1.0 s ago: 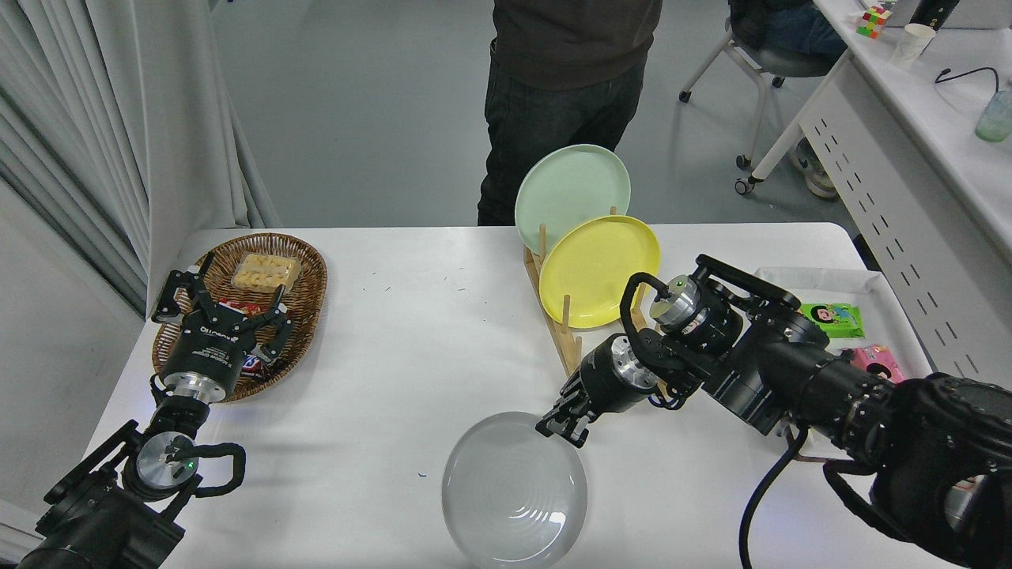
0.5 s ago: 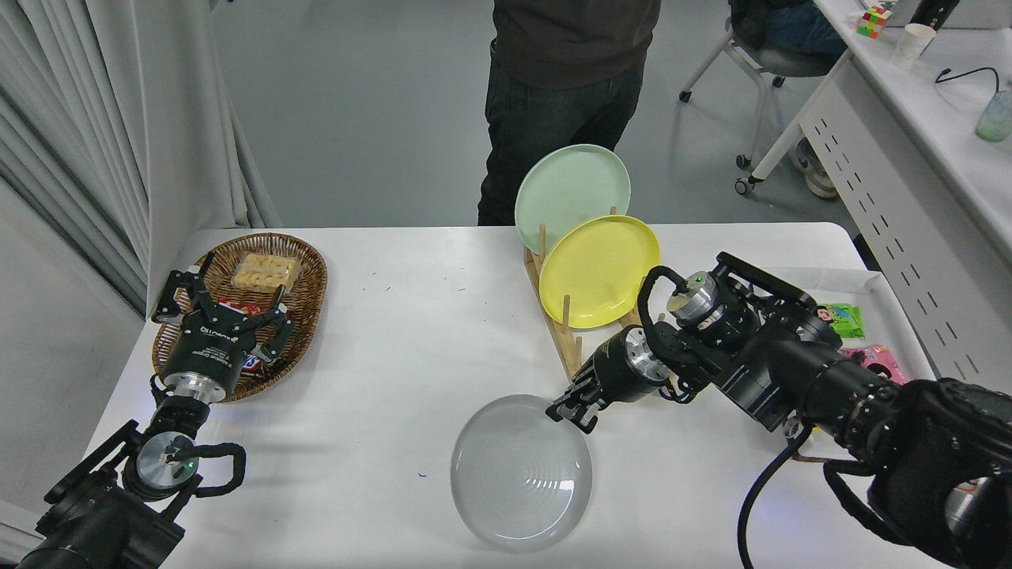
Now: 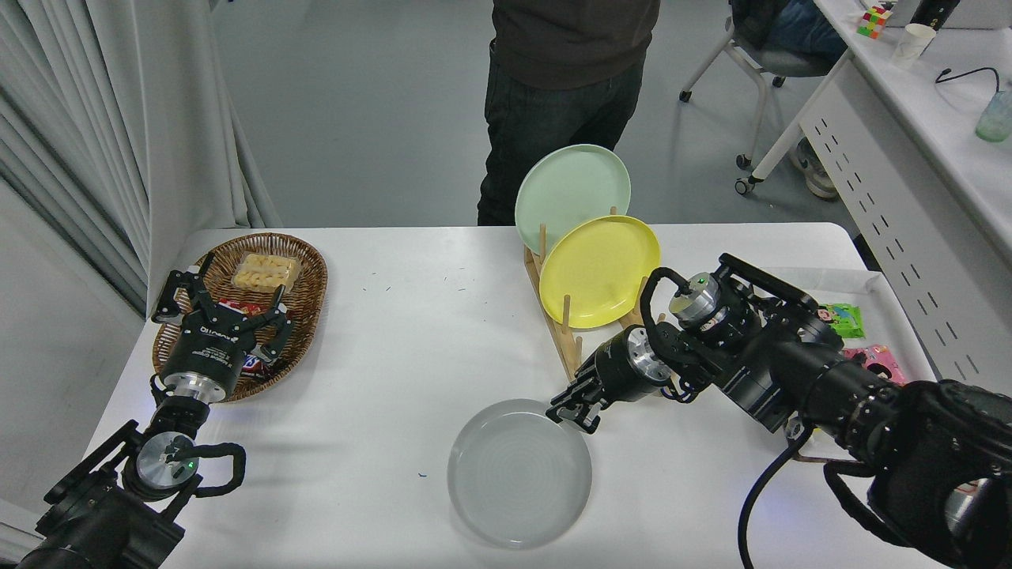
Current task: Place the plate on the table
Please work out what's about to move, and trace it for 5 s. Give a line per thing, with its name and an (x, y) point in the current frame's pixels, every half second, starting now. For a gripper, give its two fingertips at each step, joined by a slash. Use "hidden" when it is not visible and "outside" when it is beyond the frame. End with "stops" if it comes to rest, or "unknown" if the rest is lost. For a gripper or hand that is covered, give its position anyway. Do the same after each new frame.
robot's right gripper: (557, 404)/(551, 417) (557, 381)/(538, 431) (516, 374)/(502, 431) (460, 302)/(454, 372) (428, 190)/(423, 277) (500, 77)/(482, 174) (641, 3)/(607, 106) outside/(724, 74) outside/(800, 30) (857, 68)/(779, 120) (843, 91)/(766, 135)

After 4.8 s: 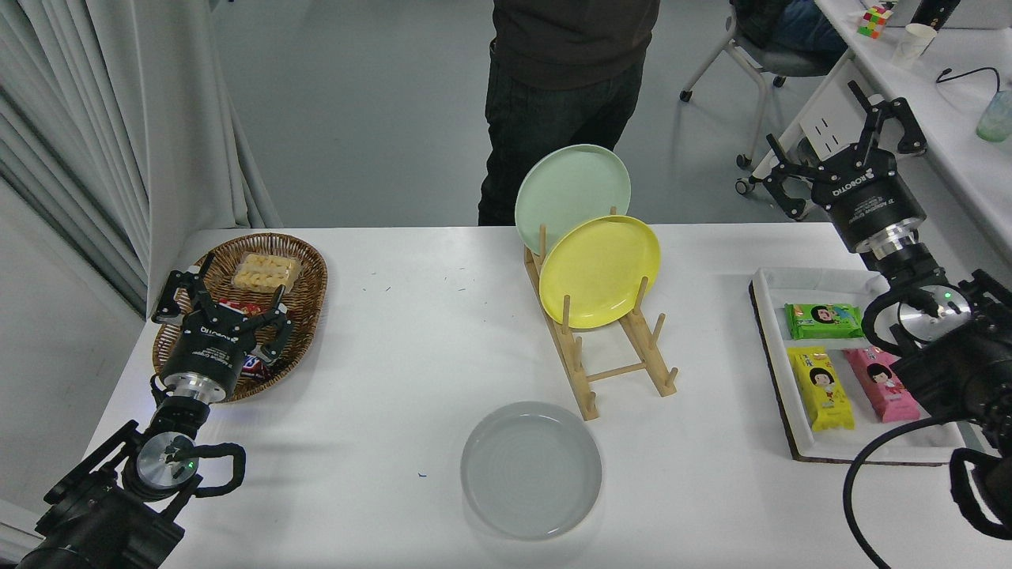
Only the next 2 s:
robot's right gripper: (855, 78)/(777, 127) (787, 142)/(726, 187) (779, 214)/(724, 257) (846, 243)/(781, 278) (847, 257)/(777, 284)

